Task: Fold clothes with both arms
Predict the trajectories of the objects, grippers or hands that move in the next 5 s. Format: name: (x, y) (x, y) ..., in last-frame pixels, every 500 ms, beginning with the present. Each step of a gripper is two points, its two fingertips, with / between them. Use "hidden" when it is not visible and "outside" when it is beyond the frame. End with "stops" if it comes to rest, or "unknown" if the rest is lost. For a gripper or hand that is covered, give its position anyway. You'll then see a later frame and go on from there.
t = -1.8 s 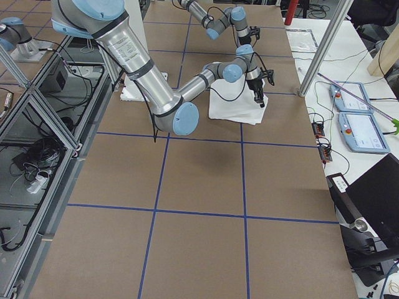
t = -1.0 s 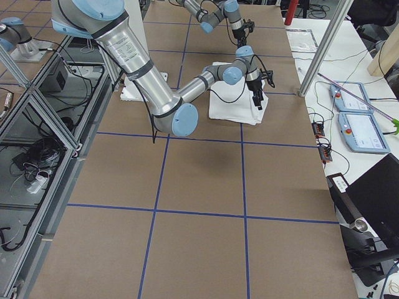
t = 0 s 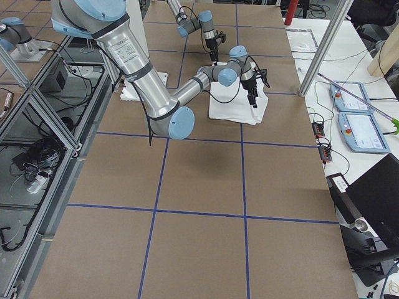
white cloth garment: (237, 93) (237, 93) (238, 84) (240, 76) (246, 74) (252, 73) (254, 72) (254, 72) (254, 72) (254, 72) (250, 77)
robot's left gripper: (218, 62)/(216, 66) (215, 66)/(215, 66) (223, 59)/(223, 59) (253, 46)/(253, 47) (271, 46)/(270, 46) (267, 39)/(266, 46) (264, 38)/(263, 45) stops
robot's right gripper: (257, 98)/(256, 108) (256, 98)/(255, 108) (255, 97)/(254, 107) (251, 94)/(251, 104) (248, 90)/(247, 100) (253, 81)/(252, 92) (257, 82)/(256, 91) (256, 85)/(256, 92) (256, 88)/(256, 92) (256, 88)/(256, 88) (241, 94)/(241, 94)

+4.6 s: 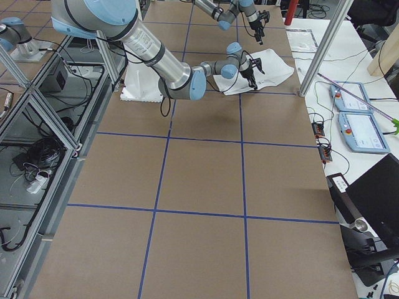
white cloth garment: (254, 72) (249, 78) (244, 84) (240, 89) stops
robot's left gripper: (263, 38)/(261, 45) (263, 38)/(261, 46) (263, 38)/(261, 46) (263, 38)/(261, 46) (263, 38)/(261, 46) (263, 39)/(261, 46) (263, 39)/(261, 46) (262, 39)/(260, 47) (262, 39)/(260, 47) (262, 40)/(260, 47) (250, 41)/(249, 46)
robot's right gripper: (255, 87)/(255, 88) (237, 95)/(237, 96) (227, 97)/(227, 99) (232, 84)/(233, 93) (230, 89)/(231, 97) (225, 93)/(226, 100) (224, 95)/(225, 102) (223, 96)/(224, 103) (220, 102)/(221, 108) (217, 107)/(219, 113) (216, 91)/(217, 100)

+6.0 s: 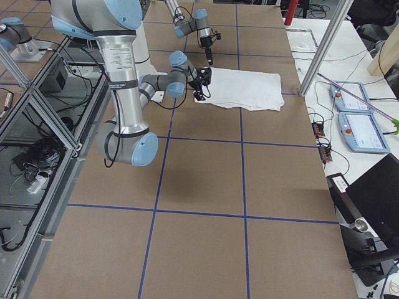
robot's left gripper: (212, 64)/(211, 66) (211, 67)/(210, 68) (208, 68)/(206, 70) stops
robot's right gripper: (206, 87)/(205, 100) (206, 87)/(205, 100) (206, 87)/(205, 101) (206, 87)/(205, 101) (206, 87)/(205, 101) (206, 88)/(205, 101) (206, 88)/(205, 101) (204, 88)/(200, 100) (199, 85)/(191, 95) stops

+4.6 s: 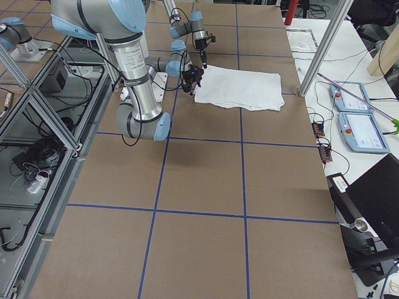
white cloth garment: (239, 88) (239, 88) (239, 88) (239, 88) (238, 88) (238, 88) (235, 88) (232, 87) (227, 87) (219, 84) (226, 85)
robot's left gripper: (206, 69)/(206, 69) (206, 69)/(206, 69) (206, 69)/(206, 69) (206, 69)/(206, 69) (206, 69)/(206, 69) (206, 68)/(206, 68) (206, 68)/(206, 68) (205, 65)/(205, 65) (198, 51)/(198, 51) (200, 48)/(200, 48) (224, 49)/(223, 49)
robot's right gripper: (200, 88)/(192, 95) (201, 89)/(193, 95) (201, 89)/(195, 95) (202, 89)/(195, 95) (201, 90)/(197, 94) (200, 91)/(198, 93) (200, 92)/(200, 92) (201, 87)/(201, 87) (190, 77)/(190, 77) (194, 73)/(194, 73) (216, 70)/(216, 70)

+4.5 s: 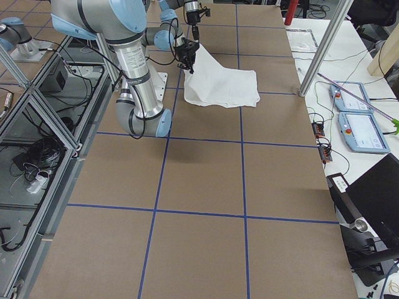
white cloth garment: (219, 83) (225, 85) (231, 87) (235, 88) (236, 88) (236, 88) (236, 88) (236, 88) (241, 90) (250, 95) (250, 95)
robot's left gripper: (199, 48)/(198, 48) (221, 49)/(221, 49) (244, 61)/(244, 61) (250, 68)/(250, 68) (250, 67)/(250, 68) (253, 55)/(251, 60) (253, 51)/(250, 57) (252, 51)/(250, 57) (252, 50)/(250, 57) (252, 50)/(250, 56) (250, 47)/(247, 53)
robot's right gripper: (193, 73)/(193, 74) (214, 70)/(213, 70) (237, 73)/(237, 74) (248, 84)/(248, 84) (249, 87)/(249, 87) (251, 78)/(247, 85) (246, 77)/(240, 86) (237, 80)/(233, 89) (246, 91)/(244, 98) (262, 97)/(260, 104) (263, 87)/(262, 95)

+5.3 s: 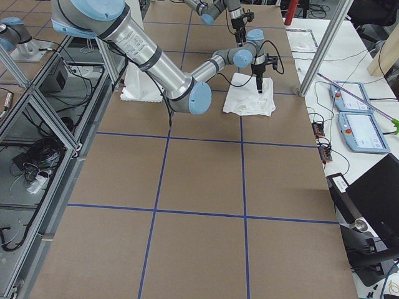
robot's left gripper: (245, 44)/(242, 49) (234, 28)/(229, 34) (235, 2)/(228, 9) outside outside outside stops
robot's right gripper: (261, 84)/(261, 93) (257, 93)/(259, 103) (247, 123)/(254, 138) (220, 167)/(226, 186) (198, 183)/(201, 204) (195, 185)/(196, 206) (195, 185)/(198, 206) stops

